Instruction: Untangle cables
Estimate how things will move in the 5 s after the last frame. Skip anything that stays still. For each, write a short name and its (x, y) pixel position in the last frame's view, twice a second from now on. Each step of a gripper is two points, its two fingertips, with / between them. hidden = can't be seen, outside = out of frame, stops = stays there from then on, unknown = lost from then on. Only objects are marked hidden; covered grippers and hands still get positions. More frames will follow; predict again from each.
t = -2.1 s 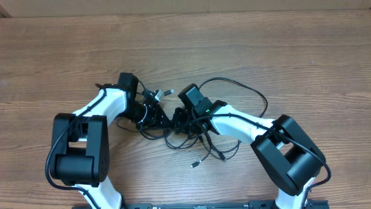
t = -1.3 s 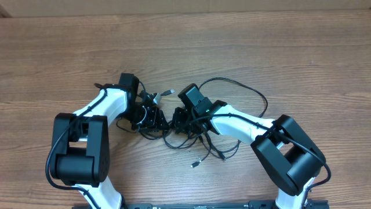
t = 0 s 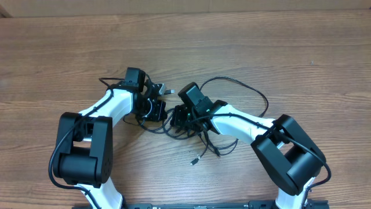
tangled black cables: (194, 121) (199, 115) (205, 110) (204, 103) stops
robot's left gripper: (166, 116)/(166, 116) (165, 116)/(165, 116) (165, 114)/(166, 114) (168, 93)/(168, 93) (172, 92)/(172, 92) stops
robot's right gripper: (173, 123)/(173, 123) (189, 106)/(189, 106) (212, 96)/(212, 96) (212, 94)/(212, 94) (213, 85)/(214, 86) (211, 78)/(220, 89) (200, 87)/(210, 98) (179, 91)/(190, 99) (182, 93)/(185, 96) (186, 92)/(186, 92) (215, 87)/(215, 87)

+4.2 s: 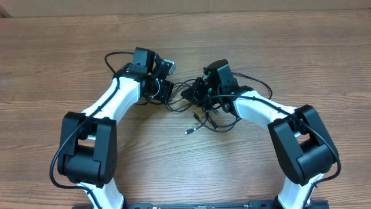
tangled black cables: (205, 101) (206, 100) (207, 101) (208, 101) (209, 101) (209, 101) (207, 101) (203, 101) (196, 100) (190, 99) (194, 99)
robot's left gripper: (171, 92)/(171, 92) (171, 93)/(171, 93) (170, 92)/(170, 92) (165, 91)/(165, 91) (164, 91)/(165, 91) (151, 87)/(173, 95) (167, 91)/(169, 92) (151, 91)/(154, 92) (133, 92)/(137, 91) (128, 91)/(133, 90) (146, 90)/(147, 89)
robot's right gripper: (183, 95)/(183, 95) (196, 88)/(196, 88) (220, 81)/(220, 81) (230, 89)/(230, 89) (259, 106)/(263, 108) (250, 99)/(264, 108) (230, 109)/(243, 115) (244, 117)/(260, 121) (228, 110)/(250, 115) (232, 113)/(258, 117) (211, 109)/(233, 115)

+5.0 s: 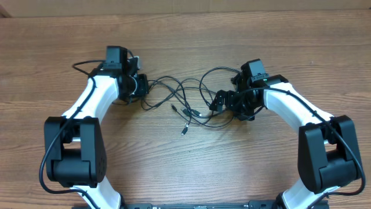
robot's left gripper: (146, 90)/(147, 89) (153, 89)/(154, 89) (143, 91)/(144, 91) (130, 95)/(136, 93) (113, 105)/(130, 98) (122, 107)/(136, 96) (138, 102)/(143, 99) (131, 111)/(141, 107) (132, 105)/(139, 102) (147, 99)/(154, 96) (149, 102)/(157, 100)
robot's right gripper: (211, 109)/(233, 115) (227, 123)/(233, 124) (259, 116)/(259, 117) (263, 113)/(264, 113) (266, 111)/(273, 114) (249, 102)/(274, 111) (236, 100)/(260, 108) (231, 99)/(253, 107) (230, 99)/(252, 107) (225, 98)/(246, 106) (220, 101)/(240, 107)

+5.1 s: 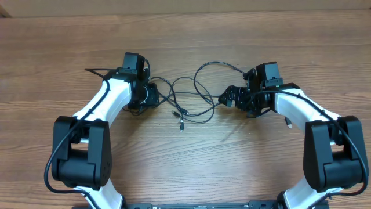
tangled black cables: (197, 96) (198, 96) (197, 100) (199, 106) (205, 111) (206, 110) (202, 107) (191, 109) (189, 111) (192, 118) (198, 117)
robot's left gripper: (153, 102)/(153, 102) (162, 90)/(162, 90) (172, 85)/(172, 85) (183, 105)/(183, 105) (204, 106)/(204, 106) (215, 104)/(215, 104) (204, 90)/(204, 91) (154, 101)/(154, 101) (136, 104)/(137, 104) (130, 102)/(130, 103) (117, 113)/(117, 113)
robot's right gripper: (220, 101)/(240, 107) (208, 105)/(221, 104) (192, 116)/(203, 109) (191, 119)/(196, 111) (191, 119)/(196, 111) (191, 115)/(200, 109) (193, 107)/(210, 106) (197, 108)/(215, 108) (200, 107)/(219, 108) (208, 108)/(226, 111) (225, 101)/(244, 107)

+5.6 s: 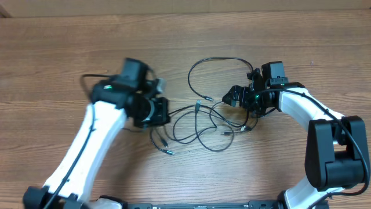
robot's left gripper: (169, 120)/(170, 120) (188, 136)/(188, 136) (191, 135)/(191, 135) (188, 131)/(193, 131) (172, 135)/(184, 135) (169, 117)/(184, 117) (199, 118)/(199, 118) (207, 128)/(208, 128) (216, 149)/(216, 149) (215, 154)/(215, 154) (222, 153)/(222, 153)

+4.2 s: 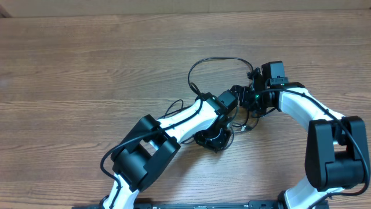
robot's left gripper: (217, 151)/(217, 152) (215, 153)/(215, 153) (223, 157)/(223, 158) (201, 143)/(211, 152) (217, 144)/(222, 151) (224, 145)/(229, 155) (224, 143)/(229, 155) (225, 146)/(227, 150) (225, 152)/(225, 152) (224, 142)/(224, 142) (197, 114)/(198, 114)

